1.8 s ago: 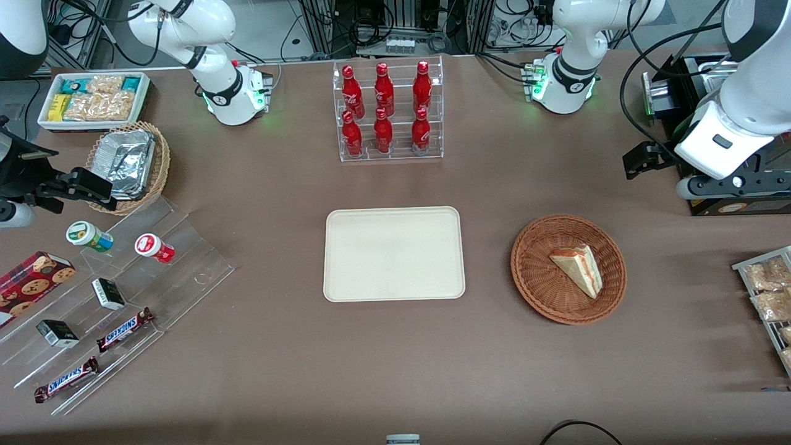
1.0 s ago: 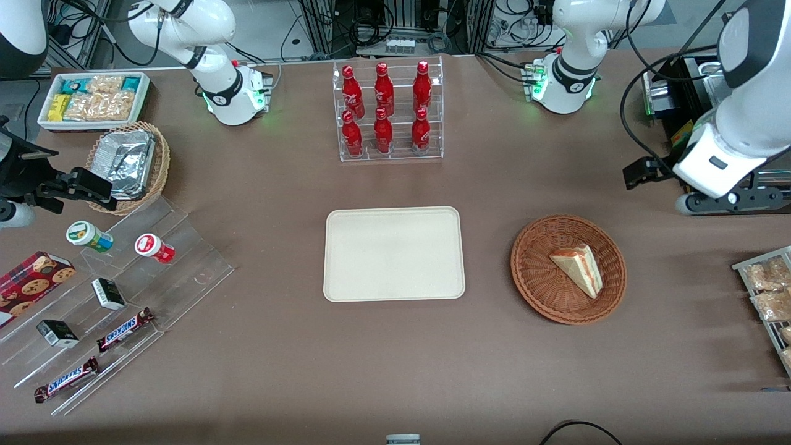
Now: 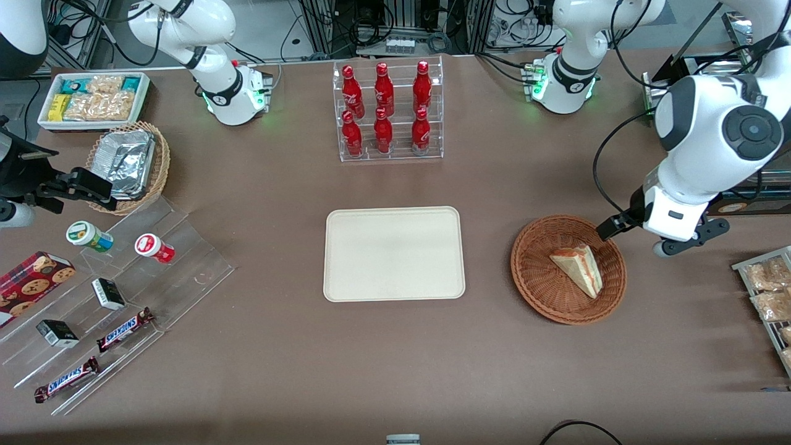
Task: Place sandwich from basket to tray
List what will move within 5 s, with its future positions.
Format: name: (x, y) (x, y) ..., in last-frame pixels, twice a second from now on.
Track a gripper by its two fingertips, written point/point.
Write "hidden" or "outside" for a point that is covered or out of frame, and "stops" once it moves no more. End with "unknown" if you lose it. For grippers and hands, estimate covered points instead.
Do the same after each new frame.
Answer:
triangular sandwich: (578, 268) (578, 268) (578, 268) (578, 268) (578, 268) (578, 268) (578, 268) (588, 265) (601, 257) (619, 239) (587, 231)
gripper: (606, 235)/(642, 218) (594, 246)/(626, 227) (583, 249)/(613, 230) (575, 257)/(603, 239) (572, 264)/(599, 245) (574, 263)/(591, 249) (580, 258)/(584, 254) (589, 253)/(593, 250) (601, 246)/(606, 243) (623, 224)/(627, 220) (587, 214)/(593, 211)

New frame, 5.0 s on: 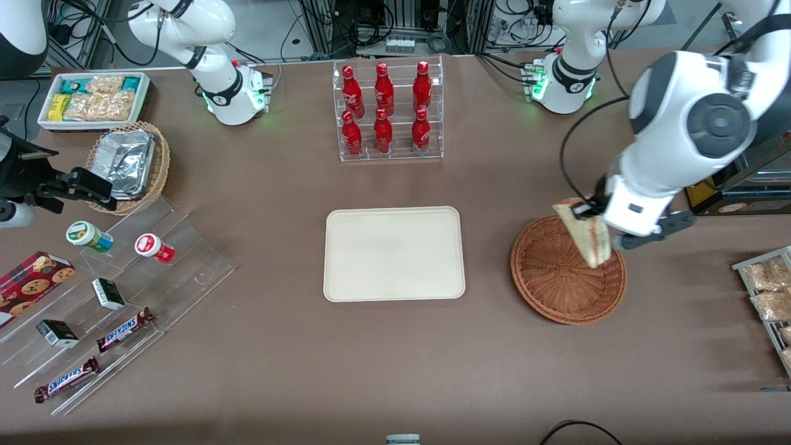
triangular sandwich: (586, 231) (505, 229) (448, 224) (420, 233) (417, 245) (421, 252) stops
gripper: (585, 213)/(591, 211) (506, 205)/(513, 205) (444, 200)/(450, 201) (421, 210)/(427, 210) (421, 227)/(426, 227) (424, 234)/(429, 234) (427, 238)/(433, 239) (415, 241)/(441, 240) (409, 247)/(442, 243) (423, 256)/(459, 249) (453, 264)/(491, 253)

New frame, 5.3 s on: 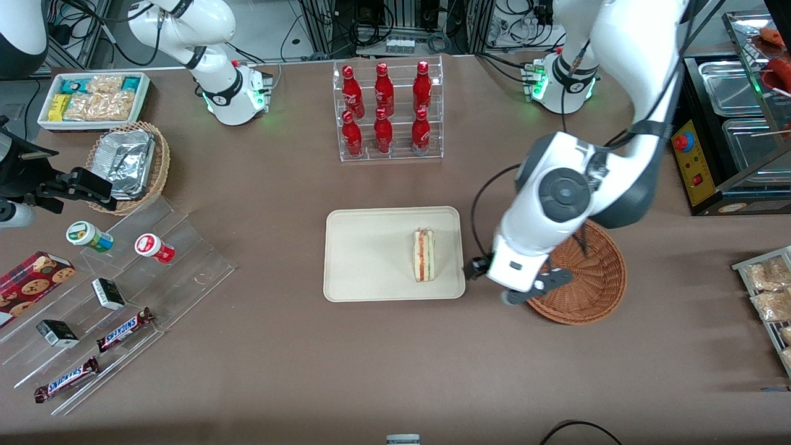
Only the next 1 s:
gripper: (476, 274)/(512, 259) (522, 281)/(558, 262) (582, 260)/(623, 245)

